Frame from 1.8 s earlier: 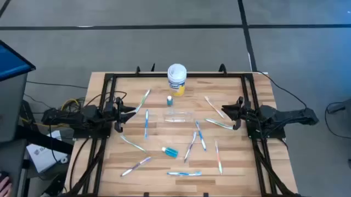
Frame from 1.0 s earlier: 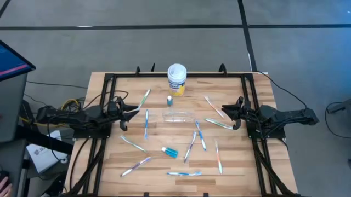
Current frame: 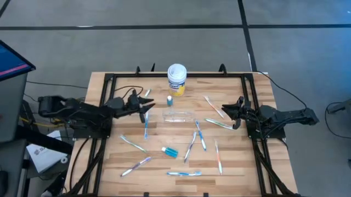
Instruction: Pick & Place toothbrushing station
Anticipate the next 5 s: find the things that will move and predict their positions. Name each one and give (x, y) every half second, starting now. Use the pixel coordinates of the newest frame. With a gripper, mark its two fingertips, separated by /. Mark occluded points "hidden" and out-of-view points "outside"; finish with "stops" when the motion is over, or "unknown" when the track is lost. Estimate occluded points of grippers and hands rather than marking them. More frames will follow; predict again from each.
robot's left gripper: (154, 100)/(155, 103) (163, 96)/(165, 99) (166, 94)/(168, 99) (168, 93)/(171, 99) (167, 92)/(170, 98) (168, 94)/(170, 99) (170, 94)/(172, 99) (170, 96)/(172, 100) (170, 97)/(171, 99) (169, 95)/(170, 98) (171, 98)/(172, 101)

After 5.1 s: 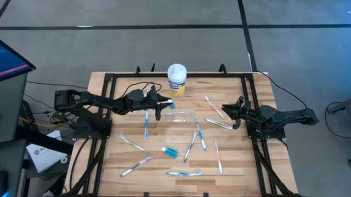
small blue mouthwash bottle: (171, 105) (172, 105) (174, 107) (176, 108) (177, 109) (176, 110) (176, 110) (176, 113) (179, 115) stops
robot's left gripper: (171, 100)/(172, 103) (172, 102)/(173, 105) (174, 103)/(175, 106) (177, 103)/(178, 106) (177, 103)/(177, 106) (177, 105)/(178, 108) (177, 106)/(178, 109) (177, 105)/(178, 109) stops

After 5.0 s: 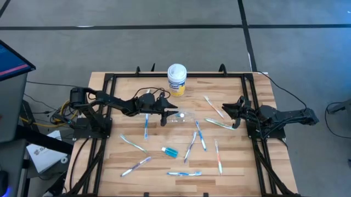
robot's left gripper: (177, 108)/(178, 112) (170, 110)/(170, 114) (156, 108)/(158, 111) (151, 114)/(152, 116) (147, 124)/(148, 126) (146, 126)/(148, 128) (147, 127)/(149, 129) (143, 128)/(145, 130) (142, 132)/(144, 133) (144, 132)/(146, 133) (145, 133)/(145, 133)

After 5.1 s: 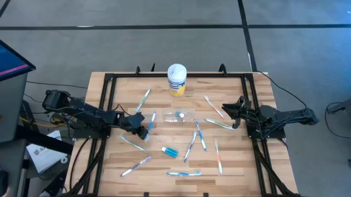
blue and white toothbrush: (150, 126) (149, 126) (151, 126) (154, 125) (156, 123) stops
robot's left gripper: (145, 133)/(145, 133) (147, 132)/(147, 132) (148, 132)/(148, 132) (150, 130)/(150, 130) (154, 129)/(154, 129) stops
robot's right gripper: (222, 107)/(222, 105) (222, 107)/(222, 105) (222, 107)/(222, 105) (218, 108)/(218, 105) (207, 112)/(207, 109) (193, 116)/(194, 113) (180, 122)/(180, 119) (171, 126)/(171, 124) (165, 130)/(164, 125) (164, 128)/(163, 122) (164, 127)/(163, 122)

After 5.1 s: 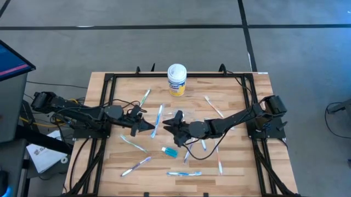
blue and white toothbrush: (157, 121) (161, 124) (166, 125) (166, 125) (169, 122) (172, 118) (174, 114) (183, 108) (191, 102) (188, 103) (188, 104)
robot's left gripper: (155, 128)/(155, 128) (159, 130)/(159, 130) (163, 132)/(163, 132) (164, 130)/(164, 130) (164, 128)/(164, 129) (162, 122)/(161, 123) (162, 121)/(162, 122) (162, 118)/(162, 119) stops
robot's right gripper: (164, 127)/(163, 122) (164, 127)/(163, 123) (164, 127)/(163, 123) (165, 126)/(165, 125) (165, 128)/(165, 128) (165, 124)/(165, 124) (173, 114)/(173, 114) (185, 106)/(185, 105) (189, 102)/(189, 102) (186, 103)/(186, 103) (185, 104)/(185, 103)

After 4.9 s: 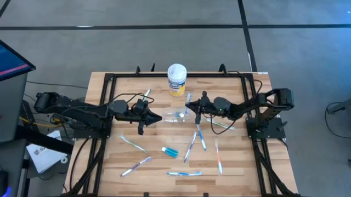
blue and white toothbrush: (188, 103) (188, 104) (186, 109) (185, 112) (184, 115) stops
robot's right gripper: (185, 104)/(185, 103) (185, 105)/(185, 104) (185, 107)/(186, 103) (185, 104)/(188, 98) (187, 102)/(189, 97) (197, 99)/(199, 96) (206, 101)/(209, 98) (208, 102)/(211, 99) (206, 103)/(209, 100) stops

